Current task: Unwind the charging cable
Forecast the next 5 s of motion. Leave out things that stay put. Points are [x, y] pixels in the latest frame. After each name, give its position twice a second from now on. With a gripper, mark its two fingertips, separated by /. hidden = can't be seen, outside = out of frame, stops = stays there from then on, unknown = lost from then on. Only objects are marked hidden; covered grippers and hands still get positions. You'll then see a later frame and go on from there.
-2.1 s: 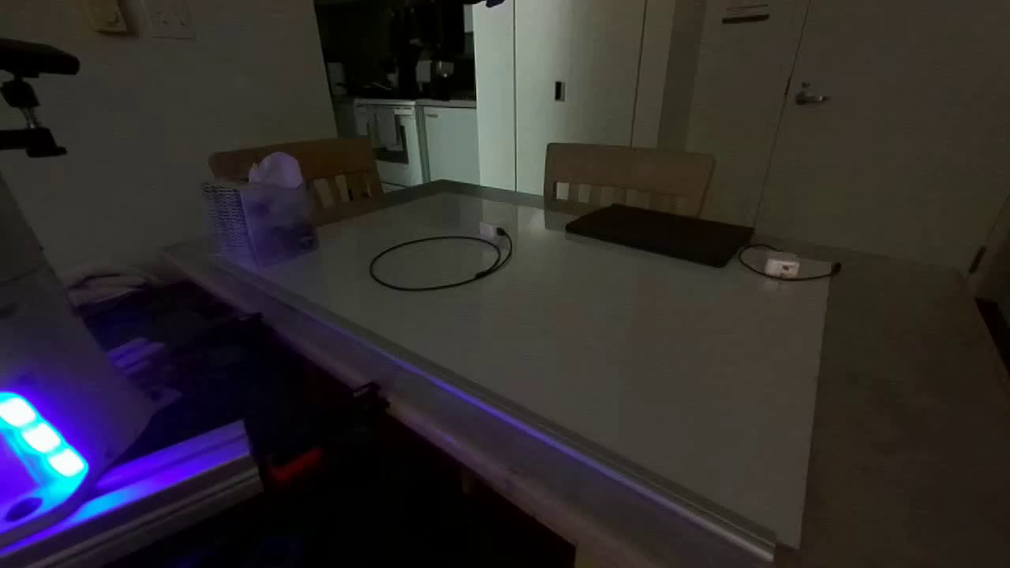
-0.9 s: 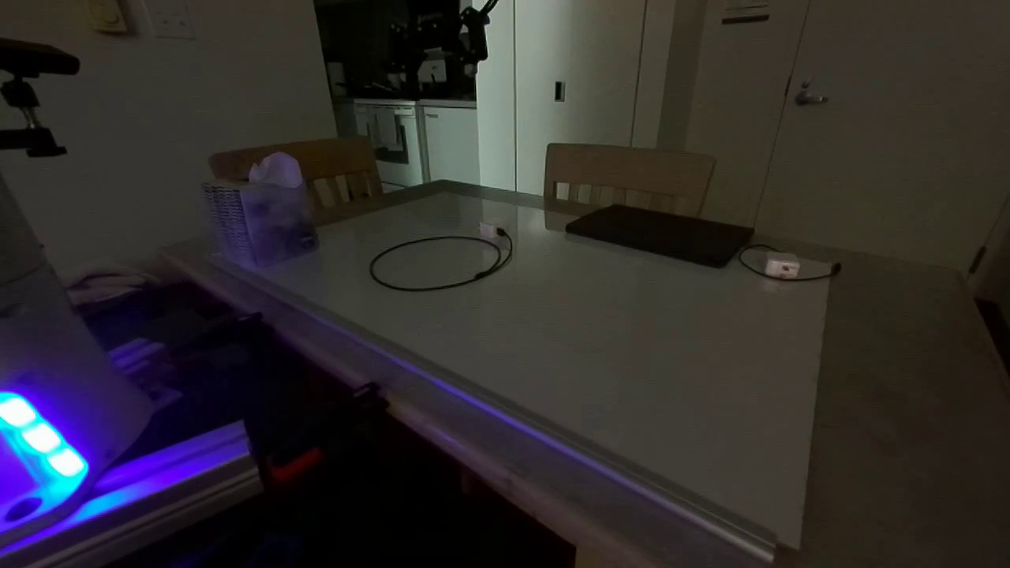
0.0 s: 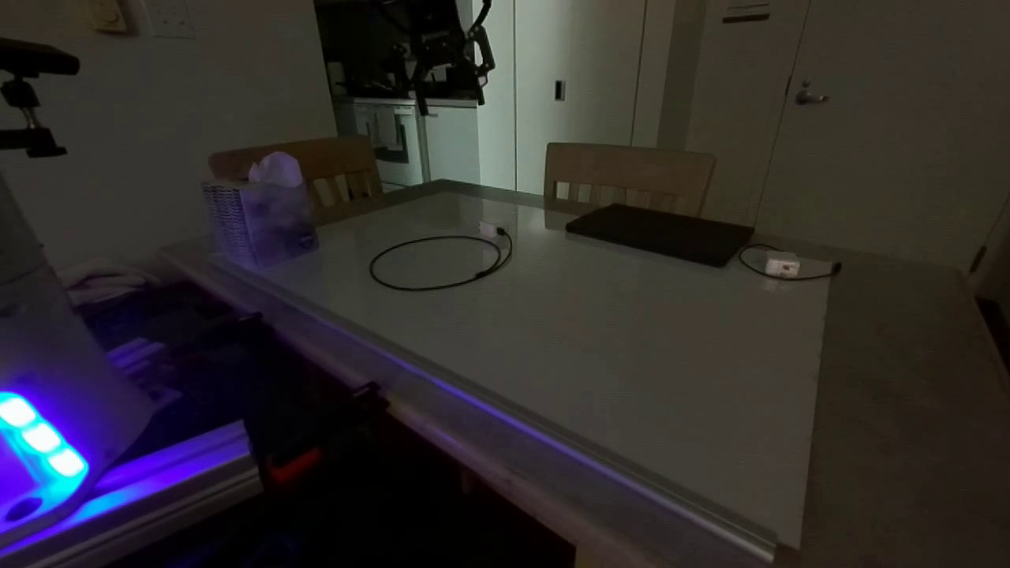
gripper: [480, 104]/[429, 114] [486, 141]/[438, 155] [501, 171]/[457, 188] [501, 168]/[457, 185] [493, 183]/[451, 198] [489, 199]/[450, 215] [501, 198]/[467, 217] [500, 201]/[468, 219] [503, 210]/[471, 225] [502, 220]/[470, 235] [498, 226]/[479, 235]

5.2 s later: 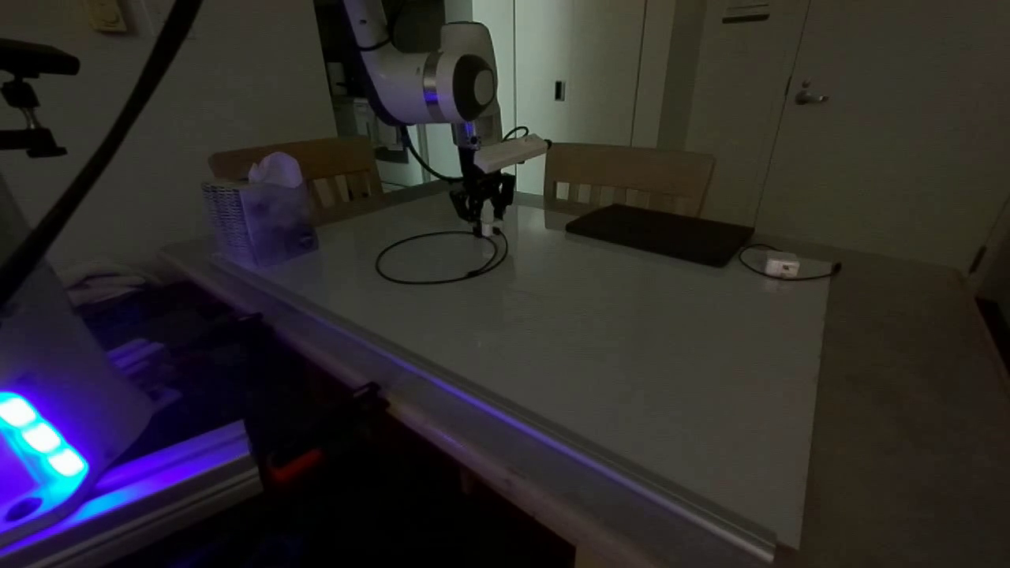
white power adapter: [488, 229] [485, 229] [488, 230] [515, 233] [528, 238] [530, 241] [551, 252] [569, 267] [581, 278] [598, 288] [627, 303]
black charging cable: [443, 257] [440, 258] [438, 259] [444, 261] [446, 264] [445, 265] [448, 266] [450, 267] [453, 268] [461, 270] [474, 274]
gripper: [497, 226]/[479, 234] [496, 229]/[478, 237] [495, 228]/[476, 234] [526, 230]/[503, 236] [544, 239]/[518, 244] [543, 240]/[517, 245] [567, 251]/[540, 252] [586, 272]/[561, 267] [598, 292]/[581, 280] [602, 295]/[588, 281] [634, 313]/[625, 300]

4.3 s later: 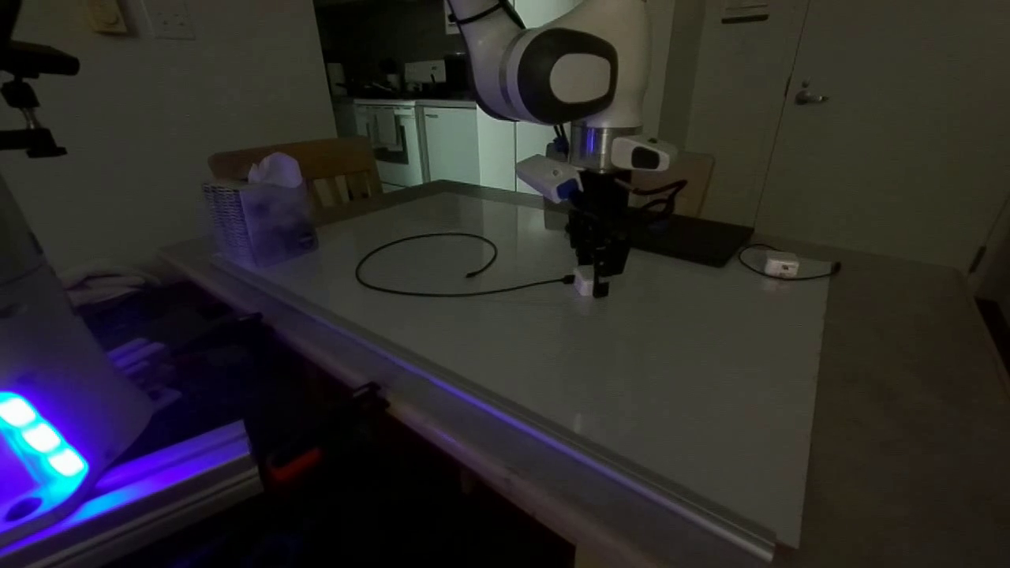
white power adapter: [589, 282] [618, 298] [647, 314] [674, 328] stops
black charging cable: [456, 268] [470, 273] [483, 277] [496, 281] stops
gripper: [601, 294]/[586, 280] [622, 306]/[611, 293] [659, 328]/[653, 313] [679, 341]/[677, 326] [672, 341]/[669, 317] [633, 305]/[626, 284] [573, 276]/[551, 258] [550, 282]/[520, 268] [536, 277]/[505, 265] [476, 263]/[444, 259] [465, 263]/[434, 259]

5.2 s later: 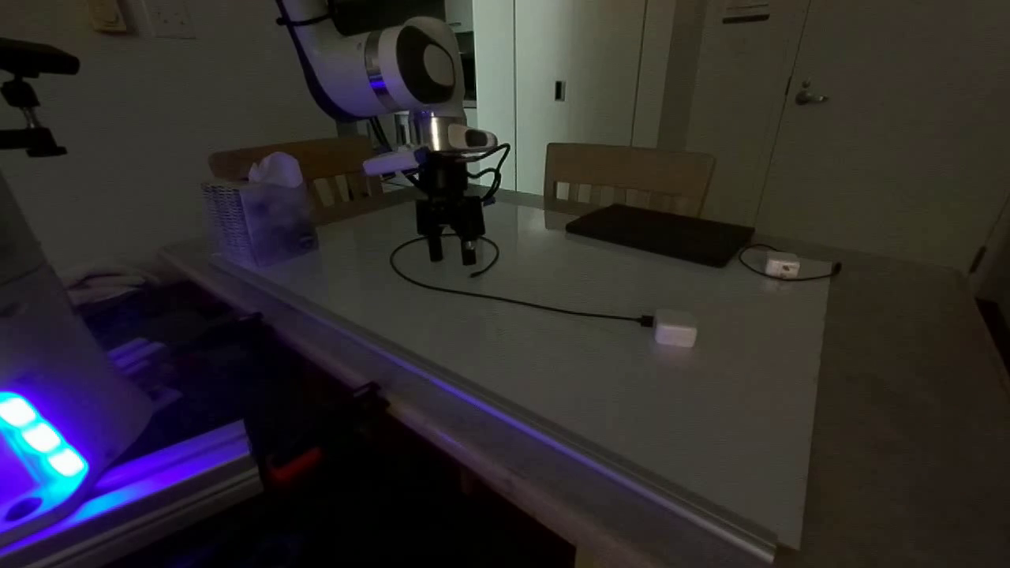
gripper: [470, 263]/[438, 259] [512, 244]/[470, 246] [515, 251]/[467, 245] [511, 252]/[464, 246] [508, 259]/[461, 253] [505, 271]/[459, 264] [499, 270]/[459, 264] [476, 265]/[460, 263] [473, 262]/[472, 262] [480, 252]/[479, 252] [475, 248]/[474, 248]

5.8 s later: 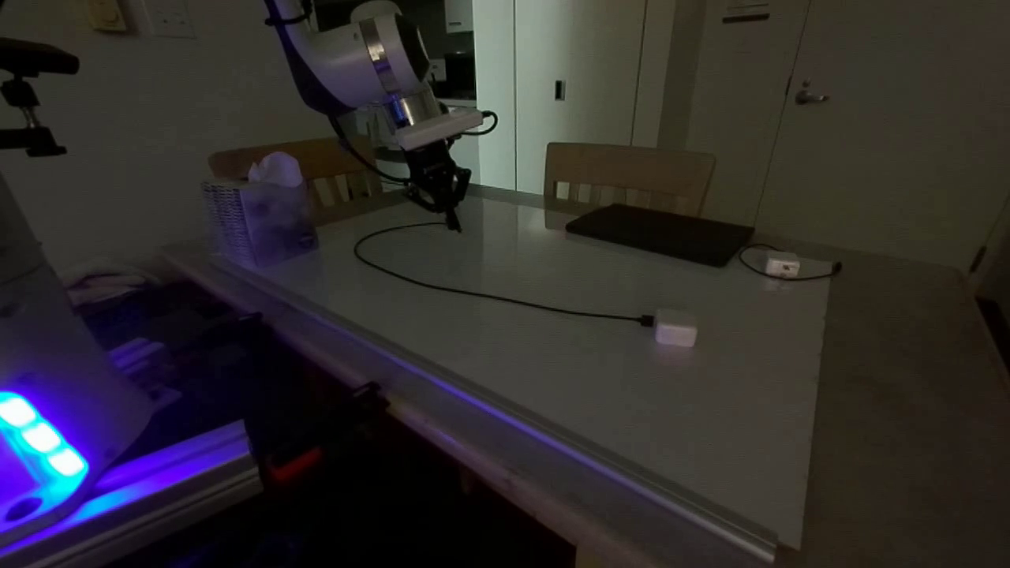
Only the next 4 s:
black charging cable: [477, 276] [472, 272] [469, 269] [466, 267] [463, 266] [460, 265] stops
gripper: [454, 226]/[452, 227] [442, 215]/[441, 216] [436, 201]/[436, 202] [430, 199]/[430, 200] [412, 193]/[412, 193] [409, 195]/[409, 196] [385, 192]/[386, 193] [380, 195]/[381, 196] [383, 181]/[392, 190]

